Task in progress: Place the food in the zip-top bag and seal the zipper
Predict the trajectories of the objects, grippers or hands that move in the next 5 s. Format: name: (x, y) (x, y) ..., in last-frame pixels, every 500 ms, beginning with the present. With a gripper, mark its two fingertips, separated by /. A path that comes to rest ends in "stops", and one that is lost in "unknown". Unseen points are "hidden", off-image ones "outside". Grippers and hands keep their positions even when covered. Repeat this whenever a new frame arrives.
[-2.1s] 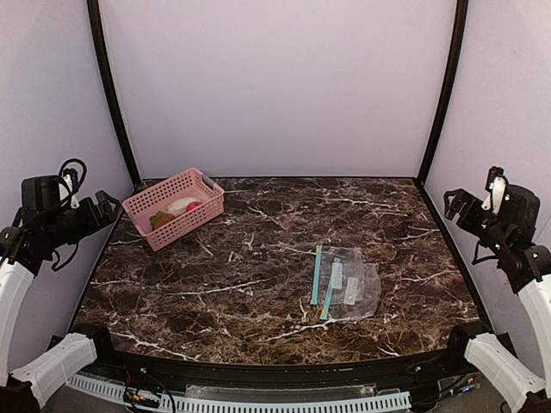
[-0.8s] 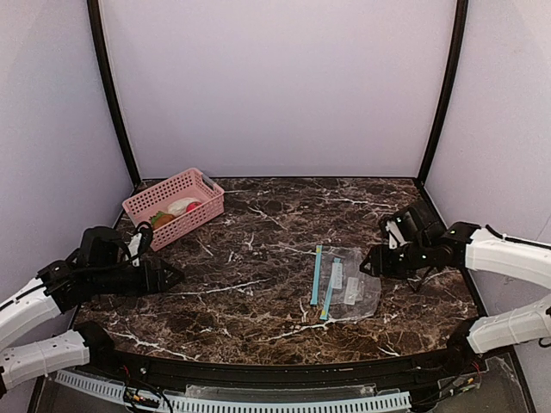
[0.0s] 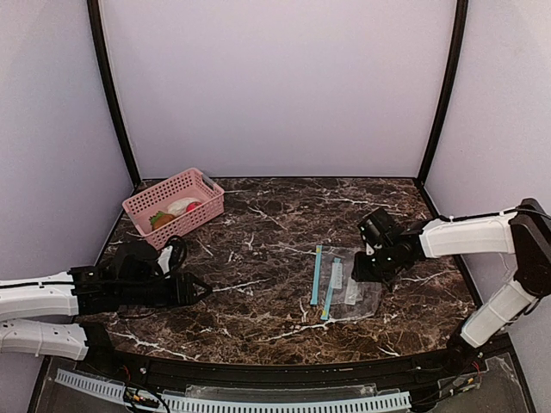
clear zip-top bag with blue zipper: (338, 275) (335, 276) (327, 270) (312, 258) (297, 264) (287, 268) (286, 268) (285, 268) (284, 271) (272, 304) (283, 336)
left gripper: (212, 289)/(210, 292) (211, 289)/(209, 291) (214, 283)/(212, 287) (229, 262)/(228, 266) (239, 248)/(238, 252) (243, 239)/(242, 243) (241, 238)/(241, 242) (244, 243)/(243, 246) (244, 248)/(244, 250) (248, 276)/(247, 279) (264, 303)/(263, 306)
right gripper: (352, 276)/(356, 280) (351, 276)/(354, 279) (347, 266)/(349, 269) (335, 250)/(336, 252) (320, 253)/(321, 255) (310, 255)/(311, 258) (308, 256)/(309, 258) (308, 256)/(309, 258) (307, 256)/(307, 259) (311, 251)/(312, 255) (282, 283)/(284, 288)

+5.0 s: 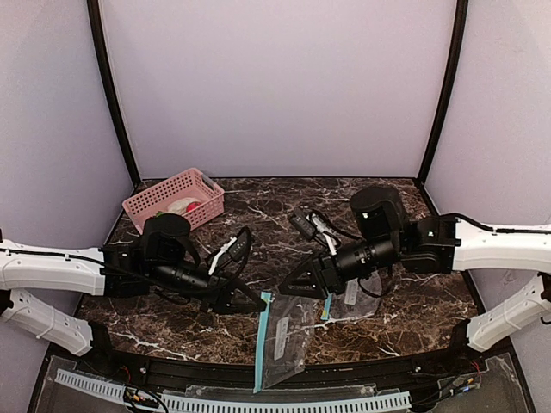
clear zip-top bag with blue zipper: (285, 338) (295, 347) (295, 345) (295, 344) (295, 342) (294, 345) (296, 348) (299, 345) (299, 342) (299, 334) (295, 327)
left gripper: (266, 305)/(264, 308) (275, 312)/(273, 315) (276, 313)/(275, 316) (276, 313)/(275, 317) (278, 309)/(276, 312) (279, 312)/(277, 315) (280, 314)/(279, 318) (281, 313)/(279, 316) (282, 310)/(280, 313) (283, 301)/(281, 305) (285, 300)/(284, 304)
right gripper: (278, 287)/(281, 292) (270, 301)/(272, 306) (268, 297)/(270, 302) (268, 296)/(270, 301) (272, 289)/(274, 294) (274, 288)/(276, 292) (272, 300)/(274, 304) (272, 299)/(275, 303) (273, 295)/(276, 300) (276, 285)/(278, 289) (281, 277)/(283, 281)

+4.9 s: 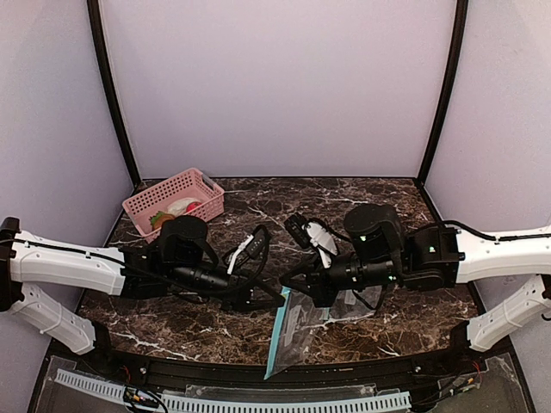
clear zip-top bag with blue zipper: (295, 328) (297, 323) (301, 317) (307, 304) (313, 291) (319, 281) (315, 276) (295, 269) (273, 262) (269, 261) (269, 261)
left gripper: (285, 300)/(283, 304) (286, 300)/(284, 304) (286, 300)/(284, 304) (286, 300)/(284, 303) (285, 298)/(283, 302) (285, 297)/(283, 300) (283, 300)/(281, 304) (272, 296)/(271, 300) (262, 292)/(260, 295) stops
right gripper: (280, 280)/(282, 283) (286, 270)/(288, 273) (294, 259)/(295, 262) (302, 247)/(303, 251) (311, 235)/(311, 239) (318, 224)/(319, 228) (318, 216)/(320, 221) (296, 235)/(299, 241) (274, 256)/(276, 261) (264, 259)/(266, 265) (256, 259)/(259, 264)

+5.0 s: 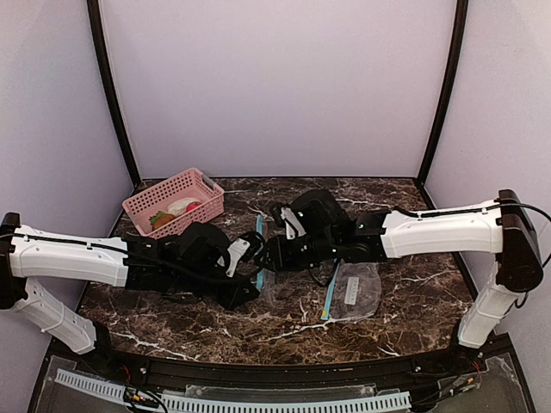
clear zip-top bag with blue zipper: (269, 261) (269, 264) (270, 268) (266, 272) (266, 282) (265, 287) (262, 288) (259, 289) (267, 266) (254, 244) (249, 238)
left gripper: (260, 291)/(258, 294) (260, 291)/(258, 295) (260, 292)/(258, 295) (255, 292)/(253, 295) (246, 290)/(244, 293) (240, 289)/(239, 293) (236, 289)/(236, 293) (233, 289)/(232, 293) (229, 277)/(228, 280) (230, 263)/(229, 266) (239, 251)/(238, 254)
right gripper: (256, 259)/(258, 264) (258, 260)/(260, 264) (261, 261)/(263, 264) (263, 265)/(265, 269) (266, 274)/(269, 279) (270, 277)/(273, 283) (273, 277)/(277, 282) (277, 276)/(281, 280) (273, 255)/(275, 258) (269, 230)/(269, 232) (268, 222)/(269, 225)

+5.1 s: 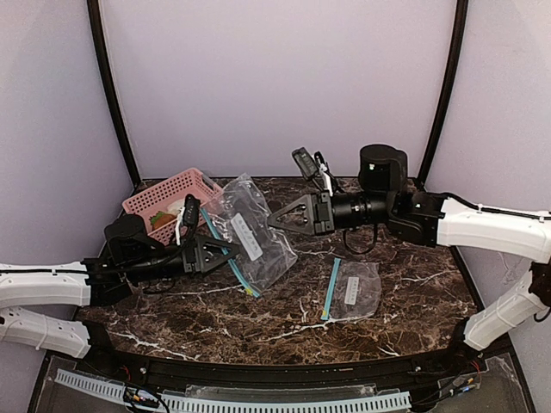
clear zip-top bag with blue zipper: (248, 236) (248, 241) (251, 253) (254, 260) (251, 259) (248, 258) (240, 258) (238, 262) (236, 265) (236, 268) (239, 268)
left gripper: (241, 248)/(240, 251) (237, 249)/(237, 252) (239, 257)/(238, 261) (242, 261)/(241, 264) (240, 255)/(239, 259) (238, 249)/(237, 253) (232, 244)/(231, 248) (222, 232)/(222, 236) (216, 224)/(215, 227) (217, 224)/(216, 227) (220, 227)/(219, 232)
right gripper: (268, 220)/(269, 223) (269, 225)/(270, 229) (256, 248)/(257, 253) (239, 271)/(241, 277) (245, 267)/(247, 272) (251, 264)/(252, 267) (251, 261)/(252, 265) (251, 265)/(252, 269) (250, 269)/(251, 272) stops

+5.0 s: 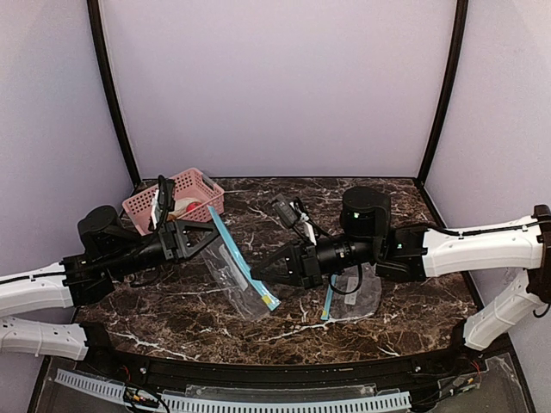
left gripper: (220, 227)/(219, 231) (224, 230)/(223, 234) (223, 229)/(222, 234) (222, 229)/(221, 233) (221, 226)/(220, 231) (222, 226)/(222, 230) (226, 228)/(226, 231) (228, 238)/(228, 240) (225, 248)/(224, 250) stops
right gripper: (250, 272)/(251, 275) (250, 270)/(251, 274) (250, 268)/(251, 272) (250, 267)/(251, 271) (250, 268)/(252, 272) (250, 271)/(252, 274) (248, 273)/(249, 277) (237, 270)/(239, 274) (224, 273)/(226, 277) stops

